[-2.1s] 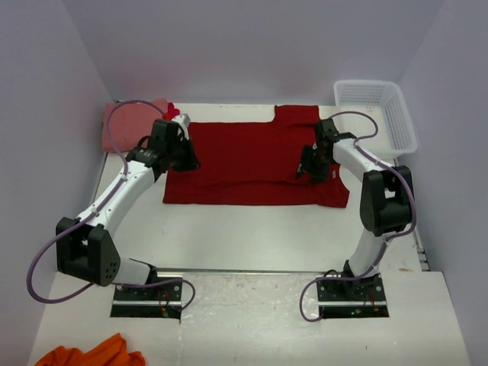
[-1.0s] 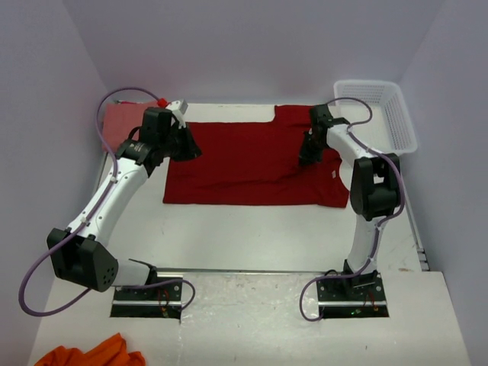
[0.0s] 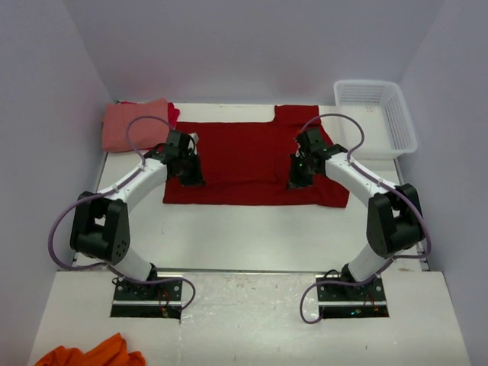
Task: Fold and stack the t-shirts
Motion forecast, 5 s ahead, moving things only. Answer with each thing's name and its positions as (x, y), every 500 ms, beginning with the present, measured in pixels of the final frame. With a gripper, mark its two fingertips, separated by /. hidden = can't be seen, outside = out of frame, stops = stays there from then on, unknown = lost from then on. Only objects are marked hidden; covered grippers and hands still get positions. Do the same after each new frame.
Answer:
dark red t-shirt: (258, 160) (258, 160) (257, 160) (254, 167) (246, 183) (243, 199) (240, 214) stops
robot's left gripper: (205, 184)/(205, 184) (205, 195)/(205, 195) (205, 198)/(205, 198) (197, 209)/(197, 209) (184, 231)/(184, 231) (173, 247)/(173, 247) (168, 250)/(168, 250) (162, 211)/(162, 211) (180, 168)/(180, 168) (191, 166)/(191, 166) (199, 159)/(199, 159)
robot's right gripper: (287, 187)/(287, 187) (277, 196)/(277, 196) (275, 197)/(275, 197) (272, 203)/(272, 203) (265, 225)/(265, 225) (257, 250)/(257, 250) (254, 265)/(254, 265) (249, 248)/(264, 247) (282, 161)/(308, 165) (299, 136)/(316, 140) (294, 156)/(306, 159)

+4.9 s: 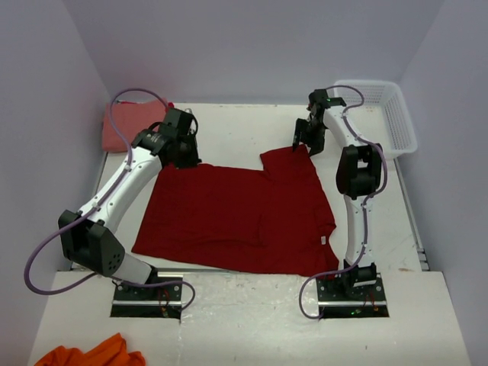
robot's left gripper: (198, 164)/(198, 164) (200, 155)/(200, 155) (204, 160)/(204, 160) (206, 160)/(206, 160) (203, 158)/(203, 158) (200, 157)/(200, 157) (200, 160)/(200, 160) (199, 173)/(199, 173) stops
robot's right gripper: (294, 153)/(308, 156) (295, 155)/(315, 161) (296, 142)/(317, 143) (296, 151)/(315, 152) (292, 153)/(312, 153) (298, 161)/(309, 161) (303, 158)/(303, 158) (299, 152)/(299, 152) (288, 182)/(288, 182) (282, 194)/(295, 193) (284, 186)/(300, 189)

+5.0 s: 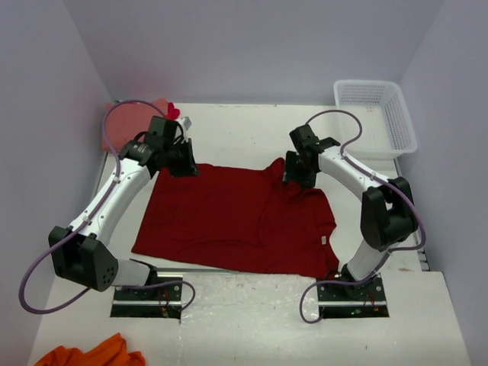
robot's left gripper: (199, 173)/(199, 173) (198, 171)/(198, 171) (197, 171)/(197, 171) (195, 170)/(195, 170) (195, 170)/(195, 170) (190, 172)/(190, 172) (189, 173)/(189, 173) (188, 174)/(188, 174) (185, 178)/(185, 178) (168, 165)/(173, 164) (160, 162)/(168, 160)
robot's right gripper: (285, 185)/(300, 188) (289, 186)/(302, 189) (293, 191)/(306, 195) (290, 187)/(302, 190) (295, 189)/(295, 189) (295, 185)/(295, 185) (296, 182)/(296, 182) (295, 182)/(295, 182) (293, 177)/(293, 177) (288, 171)/(288, 171) (288, 175)/(288, 175)

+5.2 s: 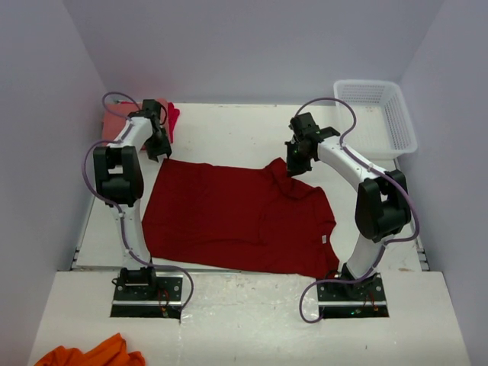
robot's left gripper: (159, 161)/(167, 158) (160, 160)/(167, 157) (167, 159)/(171, 158) (169, 162)/(169, 162) (158, 148)/(158, 148) (147, 141)/(147, 141) (150, 158)/(161, 154) (161, 170)/(176, 166) (160, 159)/(174, 155) (160, 162)/(172, 159) (166, 161)/(166, 161)
robot's right gripper: (288, 175)/(288, 175) (288, 175)/(288, 175) (288, 175)/(288, 175) (288, 175)/(288, 175) (299, 165)/(299, 165) (309, 158)/(309, 158) (311, 144)/(311, 144) (308, 149)/(308, 149) stops

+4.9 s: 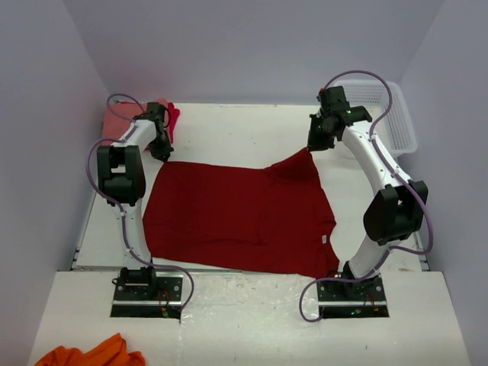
dark red t-shirt: (239, 216) (239, 209) (239, 202) (239, 197) (238, 203) (237, 210) (237, 215) stops
robot's left gripper: (166, 161)/(166, 161) (165, 159)/(165, 159) (160, 141)/(160, 141) (158, 149)/(158, 149) (154, 157)/(154, 157) (150, 163)/(150, 163) (146, 176)/(146, 176) (150, 190)/(150, 190) (144, 191)/(144, 191) (137, 196)/(149, 192) (162, 182)/(162, 182)
robot's right gripper: (309, 149)/(309, 149) (310, 146)/(310, 146) (311, 117)/(311, 117) (310, 126)/(310, 126) (311, 149)/(311, 149) (308, 168)/(308, 168) (316, 185)/(316, 185) (322, 203)/(322, 203) (322, 212)/(322, 212) (310, 218)/(333, 222) (297, 197)/(306, 198)

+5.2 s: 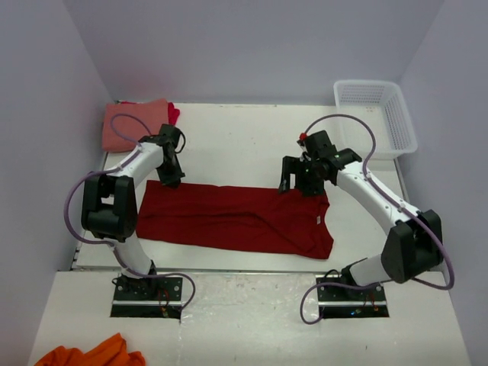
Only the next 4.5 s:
robot's right gripper: (279, 192)/(301, 195) (265, 202)/(278, 203) (268, 212)/(279, 213) (271, 212)/(273, 212) (272, 210)/(274, 210) (272, 210)/(272, 210) (251, 254)/(260, 251) (270, 225)/(275, 224) (263, 225)/(274, 222) (259, 224)/(267, 222)

